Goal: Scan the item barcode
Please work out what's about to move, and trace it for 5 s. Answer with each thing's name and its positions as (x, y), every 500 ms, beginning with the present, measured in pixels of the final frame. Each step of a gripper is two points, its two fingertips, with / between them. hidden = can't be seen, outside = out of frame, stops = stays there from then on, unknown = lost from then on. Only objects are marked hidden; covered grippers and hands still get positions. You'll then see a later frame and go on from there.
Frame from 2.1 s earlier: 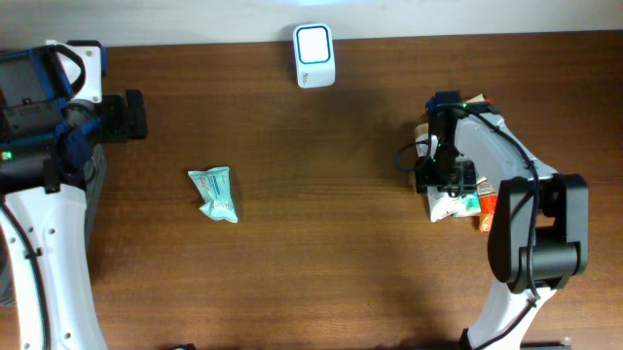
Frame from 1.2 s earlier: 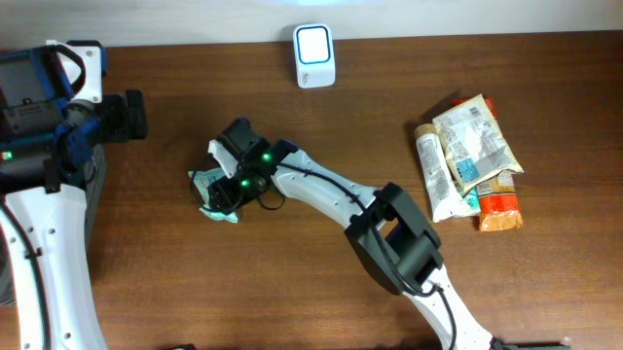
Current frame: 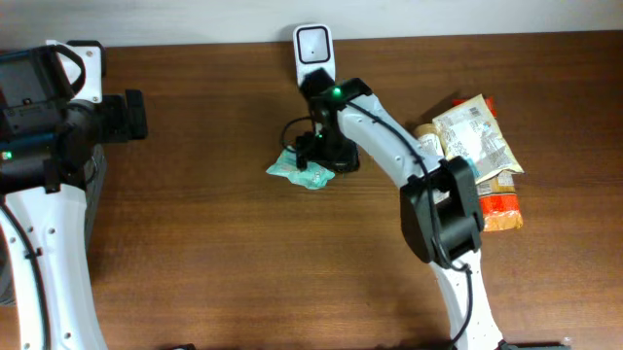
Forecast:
teal wipes packet: (302, 169) (299, 176) (297, 183) (295, 185) (282, 192) (287, 205) (292, 196) (291, 202) (290, 206) (284, 208) (294, 184)
robot's right gripper: (301, 169)/(335, 171) (299, 168)/(310, 168) (282, 165)/(302, 147) (290, 178)/(297, 165) (273, 181)/(273, 181) (305, 182)/(321, 170) (325, 171)/(329, 169) (280, 225)/(287, 219) (304, 184)/(323, 168) (290, 199)/(299, 194) (312, 177)/(312, 177)

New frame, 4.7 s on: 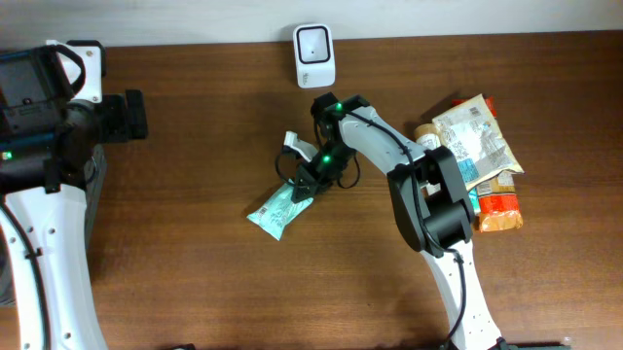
teal wipes packet: (280, 209) (299, 175) (297, 174) (295, 176) (294, 175) (290, 177) (290, 174) (289, 157) (303, 141) (327, 126) (334, 91)
robot's right gripper: (293, 199)/(293, 198) (311, 172)/(323, 173) (313, 151)/(328, 149) (305, 165)/(317, 165) (321, 164)/(338, 169) (295, 162)/(313, 167) (293, 164)/(310, 169) (294, 173)/(294, 173) (343, 117)/(344, 117) (353, 116)/(353, 116) (381, 42)/(381, 42)

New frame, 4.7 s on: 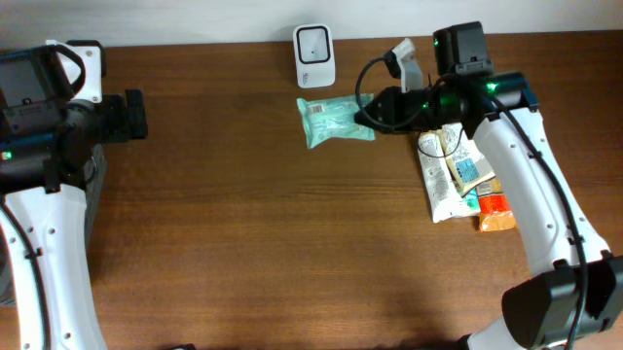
teal wipes packet: (336, 120) (333, 72) (330, 24) (323, 23) (414, 83) (461, 139) (470, 152) stops
robot's right gripper: (357, 116)/(357, 116) (369, 25)/(369, 25) (332, 20)/(332, 20) (323, 21)/(323, 21) (447, 89)/(448, 89) (491, 151)/(491, 151) (485, 125)/(531, 134) (517, 150)/(590, 157) (457, 167)/(522, 156) (432, 206)/(487, 197) (425, 216)/(476, 206)

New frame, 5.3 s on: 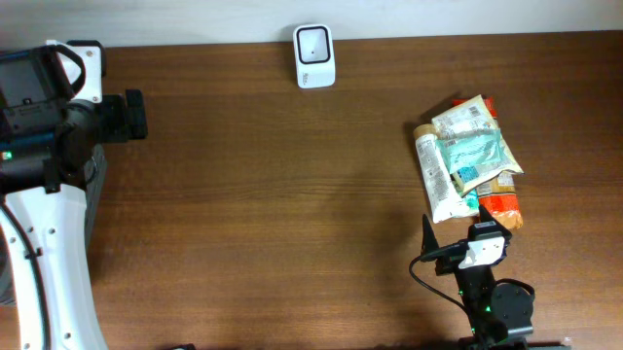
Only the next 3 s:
robot's left gripper: (72, 104)/(136, 102) (110, 159)/(175, 160) (140, 222)/(197, 220) stops

